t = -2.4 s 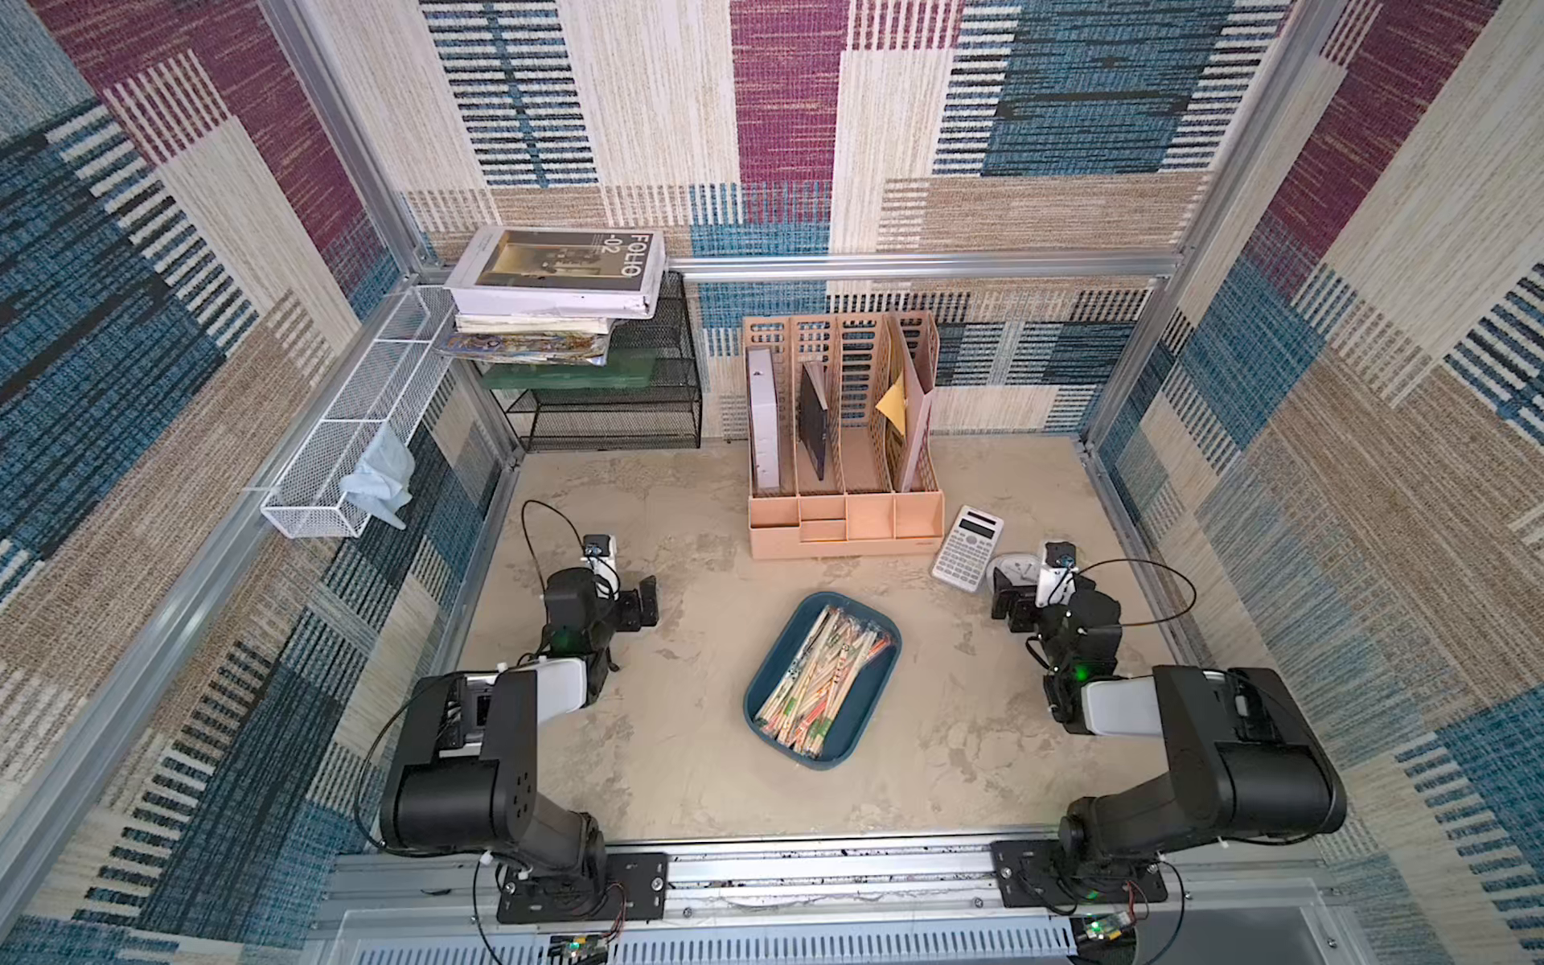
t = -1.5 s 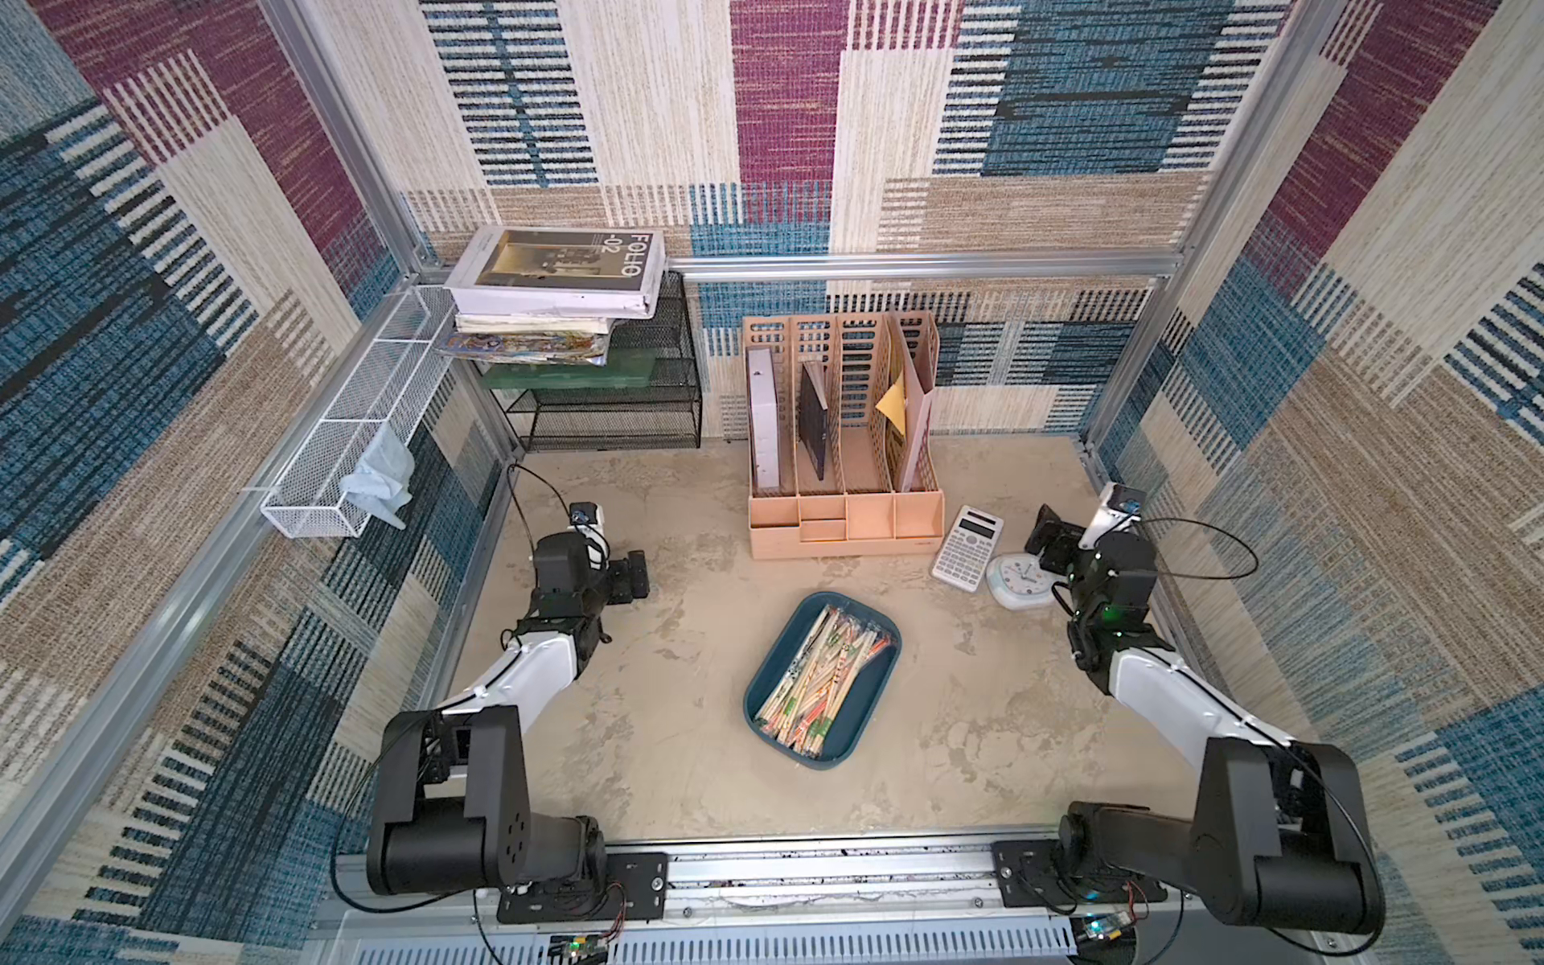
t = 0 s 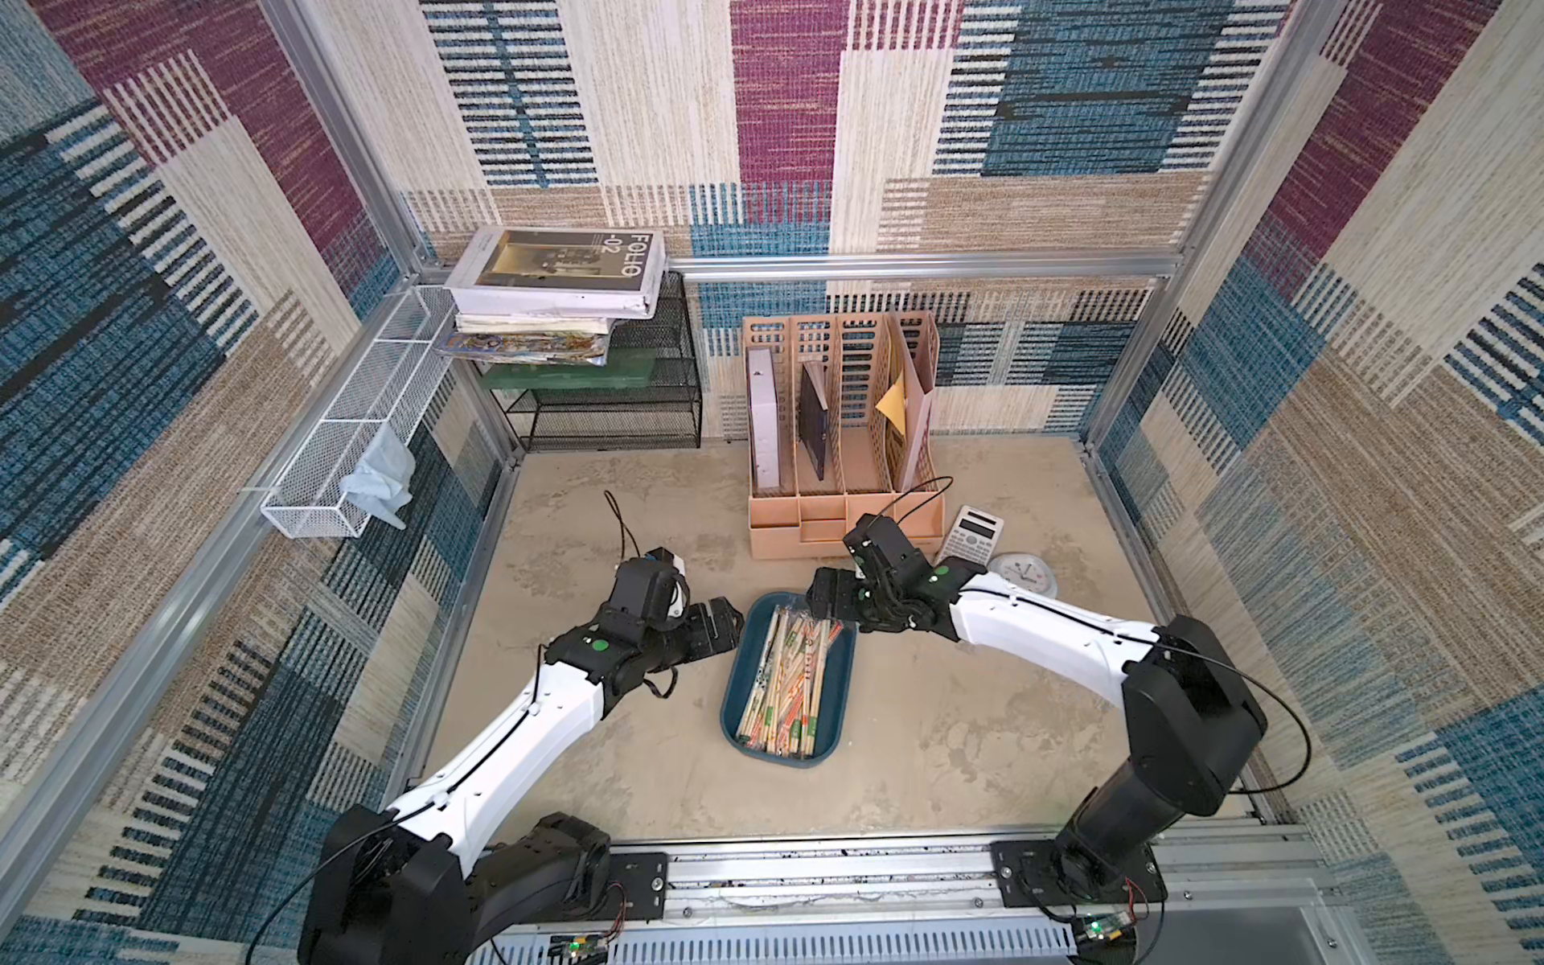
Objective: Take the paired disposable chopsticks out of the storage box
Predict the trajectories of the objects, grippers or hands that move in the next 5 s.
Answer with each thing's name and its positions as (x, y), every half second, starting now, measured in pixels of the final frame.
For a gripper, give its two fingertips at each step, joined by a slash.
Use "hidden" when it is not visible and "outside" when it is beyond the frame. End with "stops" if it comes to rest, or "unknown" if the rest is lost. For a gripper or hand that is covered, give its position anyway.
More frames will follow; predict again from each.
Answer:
chopstick pair in green-printed wrapper: (799, 680) (796, 680) (796, 680) (796, 680) (796, 680) (796, 680) (796, 680) (794, 676) (807, 661) (824, 643) (852, 650)
robot's left gripper: (687, 638)/(742, 621) (655, 639)/(713, 616) (645, 637)/(704, 613) (646, 637)/(705, 615) (647, 639)/(706, 617) (648, 641)/(706, 618) (650, 642)/(708, 619) (651, 641)/(709, 619) (652, 639)/(711, 616) (658, 640)/(716, 618) (672, 641)/(729, 621)
robot's right gripper: (807, 597)/(862, 605) (776, 631)/(833, 626) (763, 650)/(795, 645) (765, 657)/(794, 652) (767, 660)/(790, 656) (768, 657)/(783, 655) (769, 661)/(784, 658) (774, 659)/(778, 659) (793, 650)/(796, 649) (808, 621)/(812, 621) (893, 624)/(897, 625)

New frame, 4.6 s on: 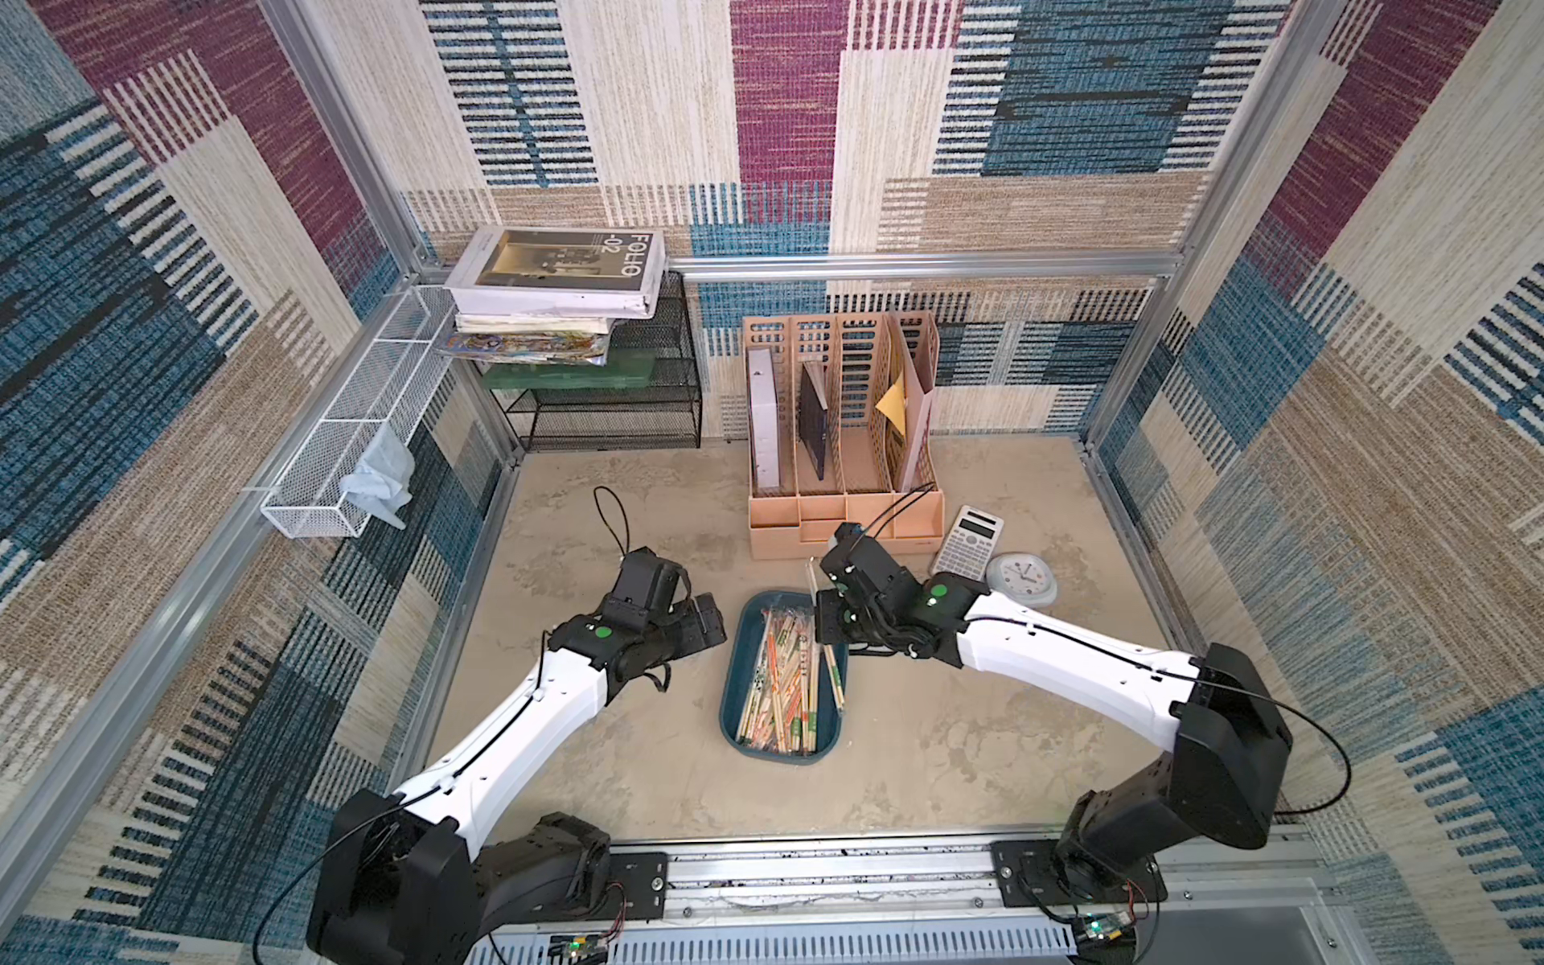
chopstick pair in green-printed wrapper: (827, 639) (858, 653) (889, 667) (906, 679) stops
robot's right gripper: (822, 614)/(826, 614) (900, 630)/(904, 631) (903, 651)/(906, 651) (899, 658)/(903, 658) (884, 642)/(905, 643) (823, 615)/(874, 614) (769, 632)/(808, 627) (748, 643)/(773, 639) (747, 647)/(768, 644) stops

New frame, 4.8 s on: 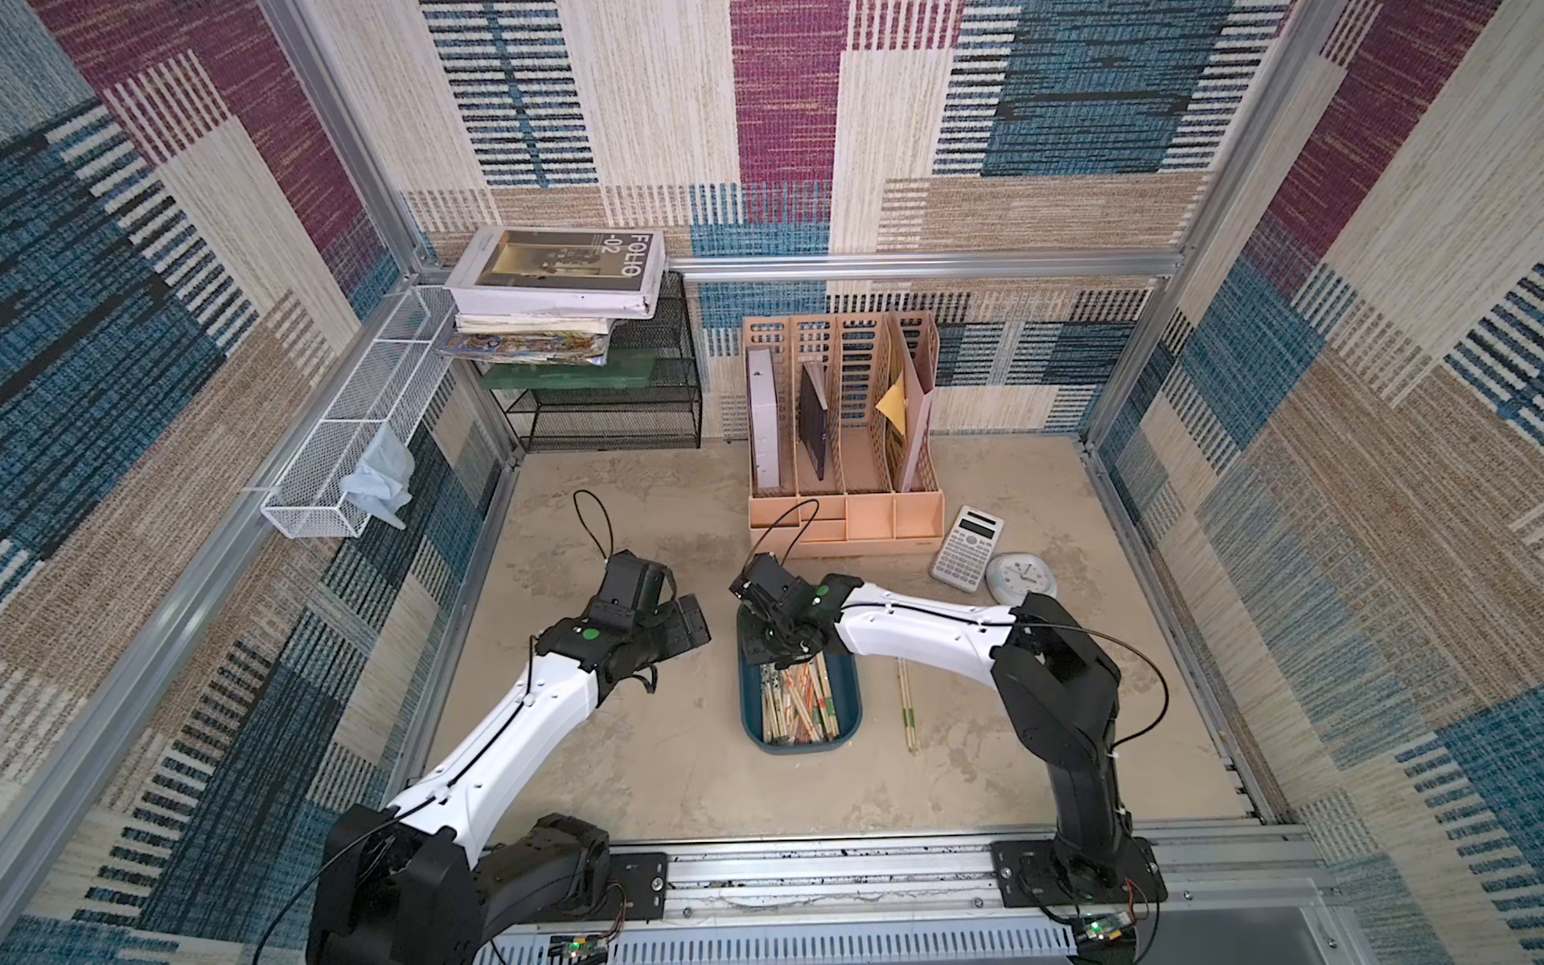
chopstick pair in black-and-white patterned wrapper: (774, 668) (782, 647) (828, 624) (905, 644) (959, 662) (939, 676) stops
robot's left gripper: (643, 644)/(701, 619) (646, 639)/(704, 615) (678, 642)/(735, 624) (714, 657)/(753, 650) (726, 658)/(754, 655) (726, 657)/(755, 653) (726, 656)/(754, 652) (724, 655)/(751, 651) (718, 645)/(745, 641) (714, 656)/(742, 651) (691, 647)/(720, 638)
robot's right gripper: (756, 644)/(761, 643) (760, 624)/(764, 623) (821, 583)/(825, 583) (943, 603)/(948, 604) (959, 630)/(963, 631) (933, 646)/(937, 645) (915, 650)/(944, 648) (851, 600)/(883, 597) (788, 639)/(815, 631) (776, 661)/(798, 654) (772, 666)/(791, 660)

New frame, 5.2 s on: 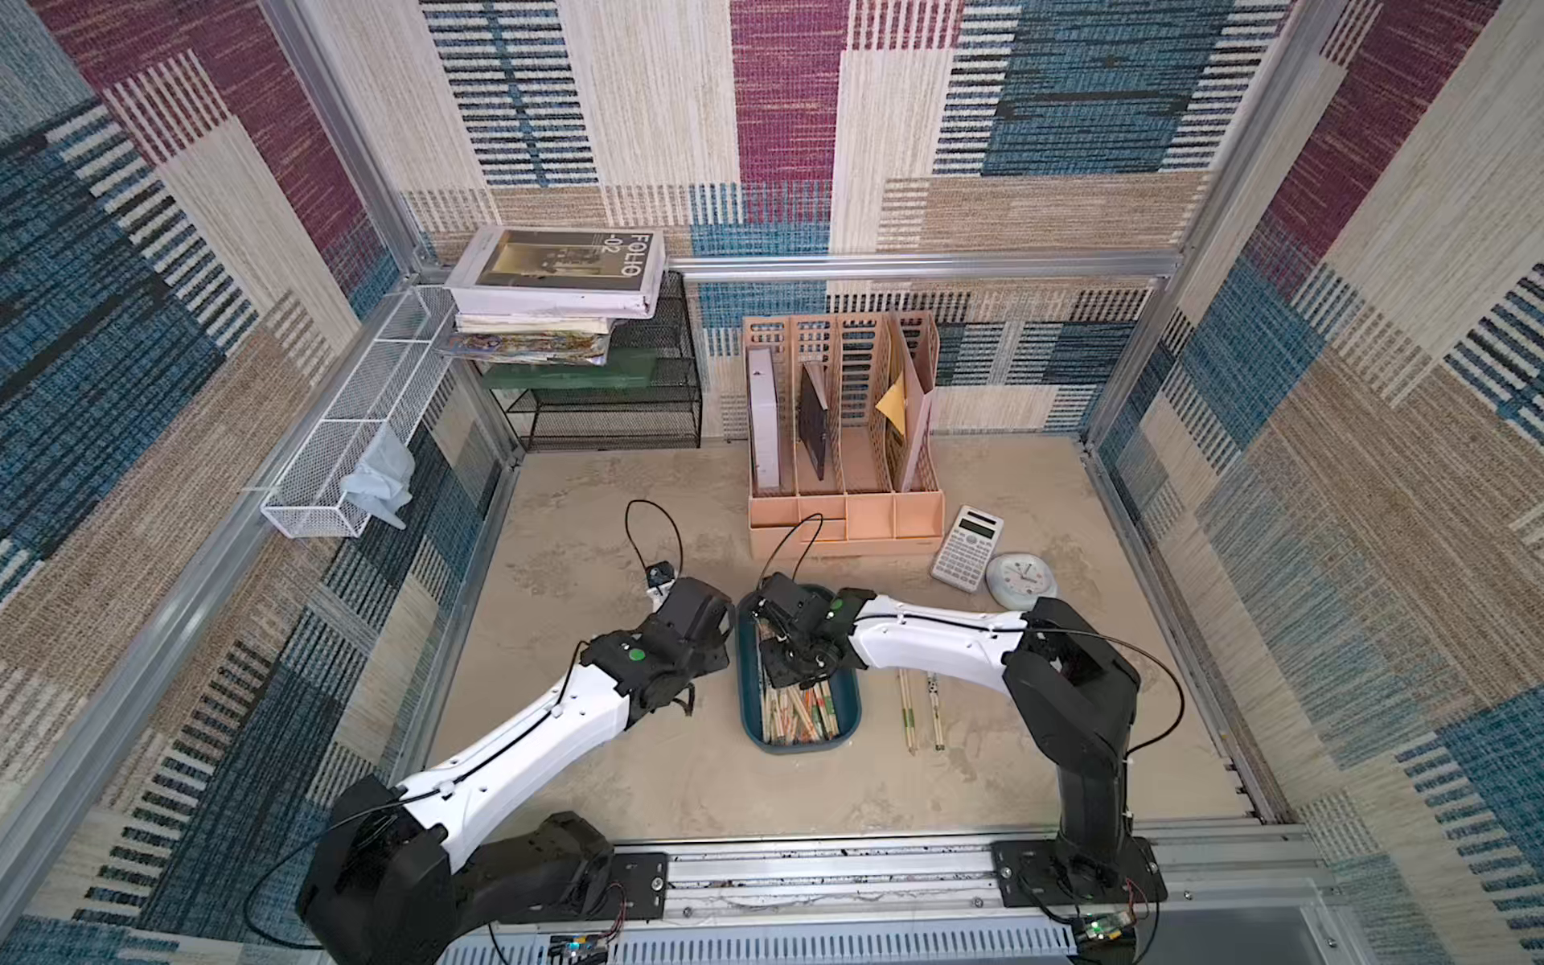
chopstick pair in red-printed wrapper: (791, 673) (790, 671) (827, 668) (891, 665) (955, 661) (972, 673) (960, 680) stops
robot's left gripper: (684, 647)/(714, 637) (680, 648)/(710, 638) (678, 648)/(710, 637) (679, 645)/(719, 632) (683, 643)/(737, 627) (685, 643)/(739, 627) (684, 645)/(739, 629) (683, 650)/(739, 633) (663, 657)/(722, 635) stops
robot's right gripper: (772, 669)/(791, 663) (777, 666)/(782, 664) (783, 642)/(788, 640) (853, 613)/(857, 612) (950, 636)/(955, 637) (970, 655)/(975, 656) (955, 659)/(981, 660) (906, 611)/(939, 611) (803, 625)/(832, 618) (789, 644)/(811, 638) (792, 647)/(807, 643)

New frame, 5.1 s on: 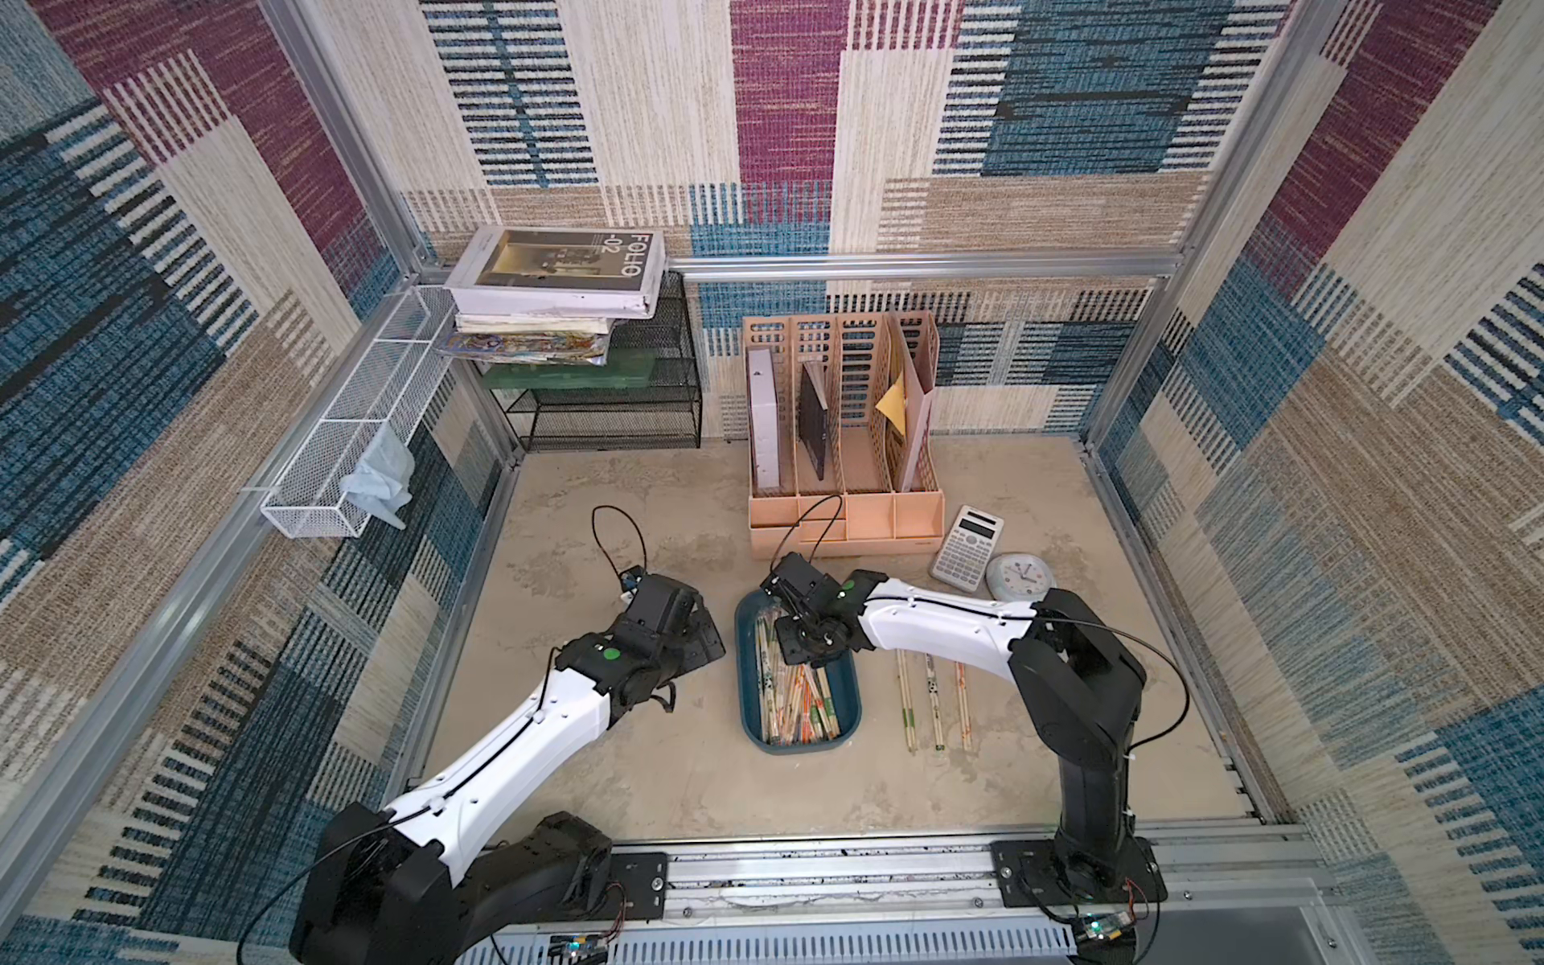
chopstick pair in orange-printed wrapper: (806, 671) (806, 671) (806, 671) (806, 671) (806, 667) (812, 655) (846, 654) (881, 674) (868, 680) stops
robot's left gripper: (653, 658)/(711, 632) (655, 656)/(712, 631) (657, 657)/(714, 632) (658, 657)/(714, 632) (658, 657)/(714, 632) (664, 650)/(721, 626) (685, 646)/(744, 626) (689, 642)/(749, 623) (687, 643)/(747, 624) (673, 645)/(735, 627) (665, 646)/(728, 628)
robot's right gripper: (793, 644)/(805, 641) (798, 642)/(801, 641) (795, 646)/(805, 643) (794, 646)/(807, 642) (796, 642)/(802, 640) (792, 621)/(796, 620) (845, 602)/(849, 602) (874, 639)/(878, 639) (851, 629)/(878, 629) (797, 624)/(822, 619) (802, 640)/(821, 635)

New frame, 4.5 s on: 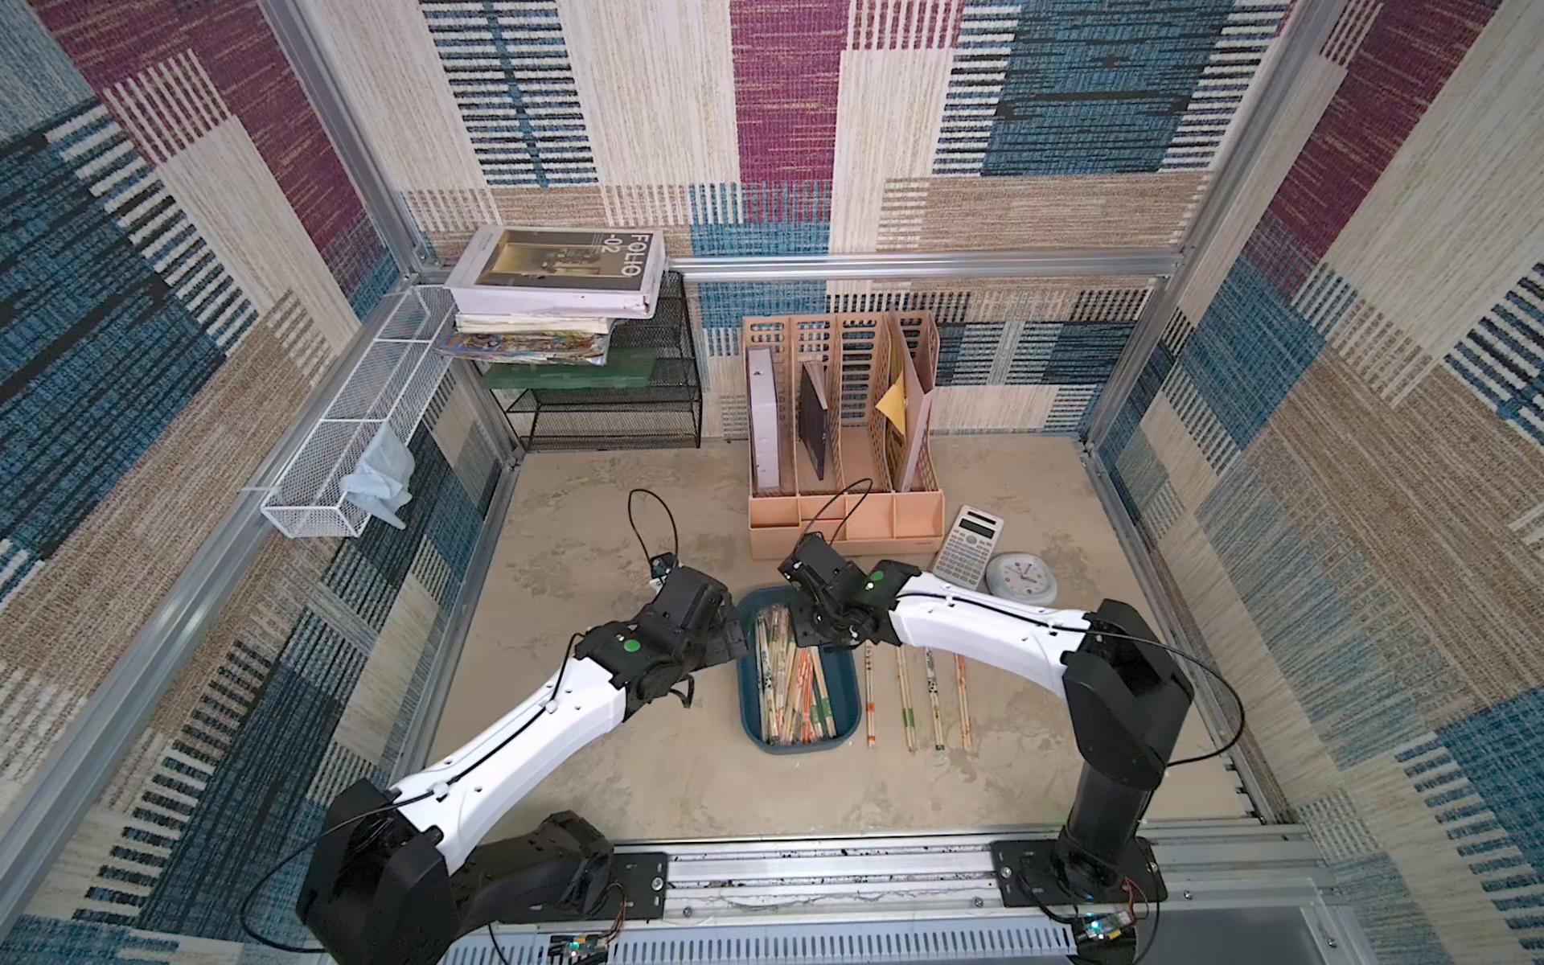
chopstick pair in green-printed wrapper: (820, 671) (820, 671) (820, 671) (820, 671) (820, 673) (826, 671) (827, 669) (833, 661) (885, 652) (992, 668) (1005, 679)
robot's left gripper: (673, 645)/(735, 627) (665, 646)/(728, 628) (665, 646)/(728, 628) (665, 646)/(728, 628) (667, 645)/(730, 626) (667, 645)/(730, 627) (667, 645)/(730, 627) (671, 648)/(734, 630) (708, 643)/(770, 629) stops
robot's right gripper: (797, 624)/(822, 619) (802, 640)/(821, 635) (805, 644)/(819, 640) (805, 646)/(823, 642) (813, 642)/(820, 640) (810, 644)/(823, 641) (820, 645)/(823, 644) (816, 621)/(820, 621) (885, 611)/(890, 611) (994, 641)/(998, 642) (1005, 649)/(1010, 650)

